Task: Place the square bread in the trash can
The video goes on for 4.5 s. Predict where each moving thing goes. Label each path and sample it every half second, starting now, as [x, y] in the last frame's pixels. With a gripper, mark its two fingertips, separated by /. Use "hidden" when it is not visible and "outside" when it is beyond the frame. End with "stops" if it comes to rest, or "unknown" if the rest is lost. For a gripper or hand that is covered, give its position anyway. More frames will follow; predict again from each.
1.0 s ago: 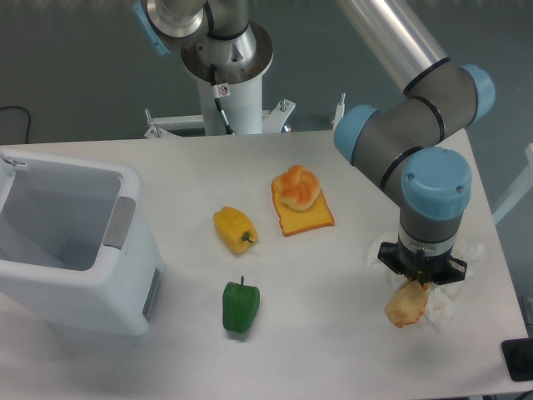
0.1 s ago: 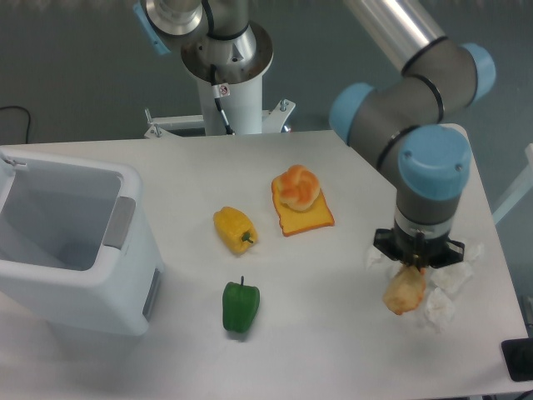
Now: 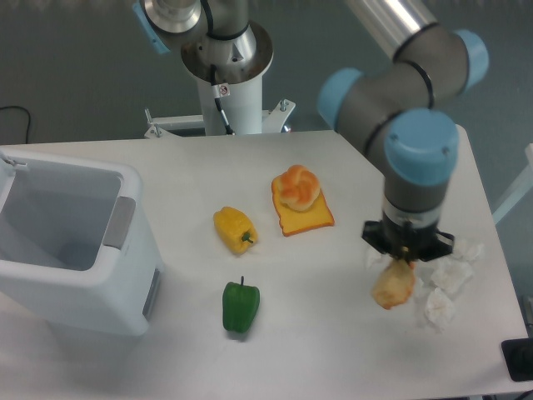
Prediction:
golden bread piece: [394, 283] [316, 267] [217, 246] [139, 221] [62, 197] [66, 204] hidden hidden hidden hidden
gripper: [410, 264]/[410, 264] [330, 248]/[330, 248] [226, 226]/[226, 226] [119, 198]/[119, 198] [103, 184]/[50, 167] [103, 194]/[52, 176] [83, 207]/[36, 184] [100, 215]/[53, 193] [202, 217]/[150, 198] [317, 234]/[265, 215]

